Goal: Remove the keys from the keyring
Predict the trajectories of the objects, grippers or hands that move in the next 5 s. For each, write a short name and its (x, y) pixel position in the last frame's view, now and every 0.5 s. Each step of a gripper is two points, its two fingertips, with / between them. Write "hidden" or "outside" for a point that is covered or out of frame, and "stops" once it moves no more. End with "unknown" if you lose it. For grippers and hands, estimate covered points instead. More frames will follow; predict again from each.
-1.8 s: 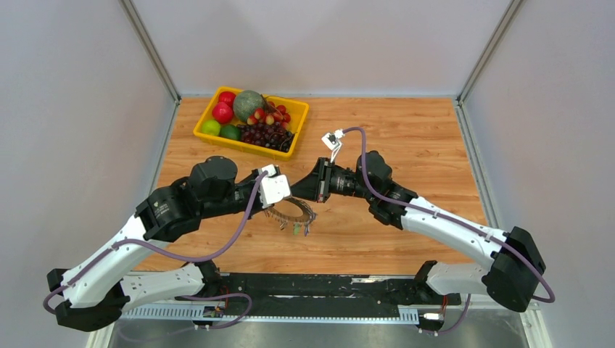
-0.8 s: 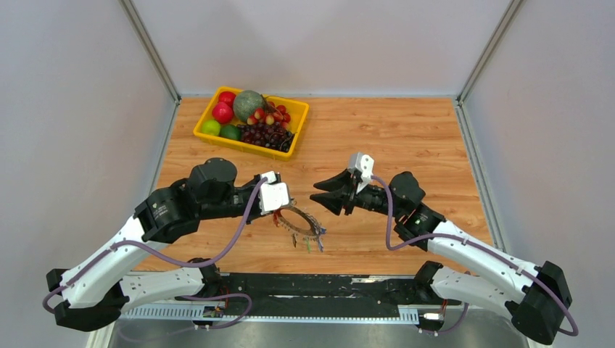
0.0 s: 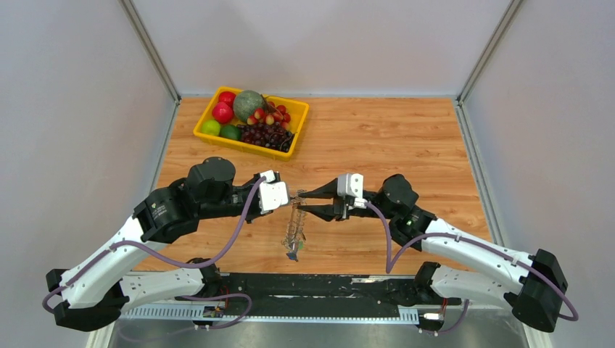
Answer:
large metal keyring with tagged keys: (296, 226) (291, 216) (299, 214) (305, 218) (302, 213) (292, 213) (286, 212) (291, 211) (291, 212) (289, 210) (286, 210)
robot's right gripper: (297, 206)/(298, 195) (292, 200)/(292, 200) (297, 194)/(297, 194) (298, 198)/(298, 198) (298, 203)/(298, 203) (296, 204)/(296, 204) (291, 199)/(293, 191) (289, 200)/(290, 194) (285, 199)/(285, 199) (283, 193)/(283, 193) (290, 190)/(294, 183)

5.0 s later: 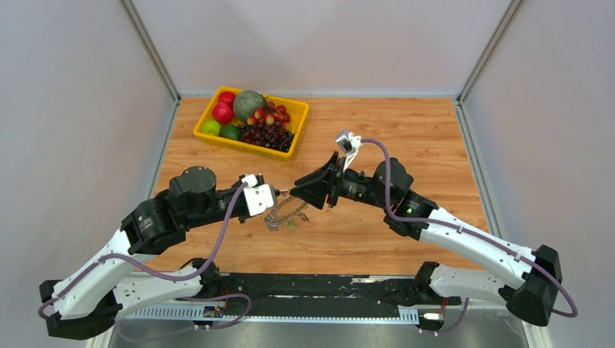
large metal keyring with tagged keys: (286, 210) (290, 219) (286, 216) (288, 207) (287, 205) (285, 206) (284, 211) (296, 211) (301, 209) (282, 206) (299, 218)
black-headed key: (278, 193) (278, 199) hidden hidden hidden hidden hidden hidden hidden hidden (292, 200)
robot's left gripper: (279, 193)/(279, 193) (279, 201)/(279, 201) (273, 190)/(273, 190) (272, 192)/(272, 192) (278, 192)/(278, 192) (278, 192)/(278, 192) (279, 194)/(279, 194) (281, 194)/(281, 194) (285, 195)/(285, 195) (285, 198)/(285, 198) (290, 208)/(290, 208)
robot's right gripper: (291, 189)/(295, 182) (302, 181)/(307, 170) (305, 191)/(310, 179) (315, 198)/(319, 185) (316, 199)/(316, 199) (306, 205)/(306, 205) (301, 190)/(301, 190) (311, 201)/(314, 192) (298, 219)/(300, 208) (292, 208)/(294, 198) (295, 210)/(298, 200)

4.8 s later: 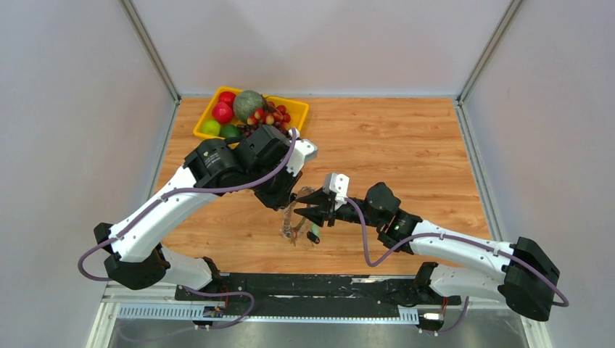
large metal keyring with tagged keys: (299, 216) (300, 222) (301, 222) (301, 219) (303, 218) (307, 218) (309, 218) (314, 220) (307, 225) (325, 217) (331, 208)
black-headed key: (291, 199) (295, 202) (297, 203) (298, 202) (299, 201) (298, 200) (297, 200) (299, 203) (303, 208) (297, 204) (292, 183)
robot's left gripper: (288, 204)/(288, 204) (294, 209)/(294, 209) (295, 209)/(295, 209) (295, 207)/(295, 207) (295, 207)/(295, 207) (294, 206)/(294, 206) (293, 204)/(293, 204) (294, 207)/(294, 207) (302, 215)/(302, 215) (299, 216)/(299, 216) (291, 186)/(291, 186)
robot's right gripper: (294, 209)/(297, 199) (296, 208)/(298, 199) (299, 205)/(300, 202) (299, 206)/(300, 201) (299, 206)/(301, 200) (301, 205)/(303, 199) (304, 202)/(304, 202) (309, 207)/(309, 207) (306, 209)/(306, 209) (330, 207)/(330, 207) (339, 191)/(339, 191)

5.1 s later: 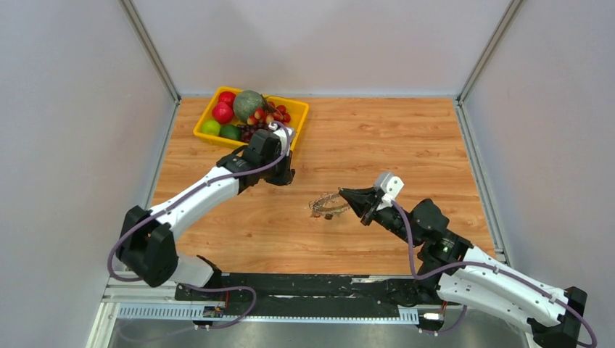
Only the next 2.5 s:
large metal keyring with tagged keys: (330, 205) (339, 210) (328, 191) (331, 182) (333, 173) (333, 173)
robot's left gripper: (291, 179)/(291, 179) (273, 170)/(296, 174) (271, 176)/(292, 185) (288, 175)/(307, 189) (264, 167)/(288, 174) (204, 157)/(232, 149)
robot's right gripper: (340, 191)/(340, 191) (337, 189)/(337, 189) (338, 175)/(338, 175) (335, 162)/(335, 162) (338, 142)/(362, 139) (400, 123)/(432, 124)

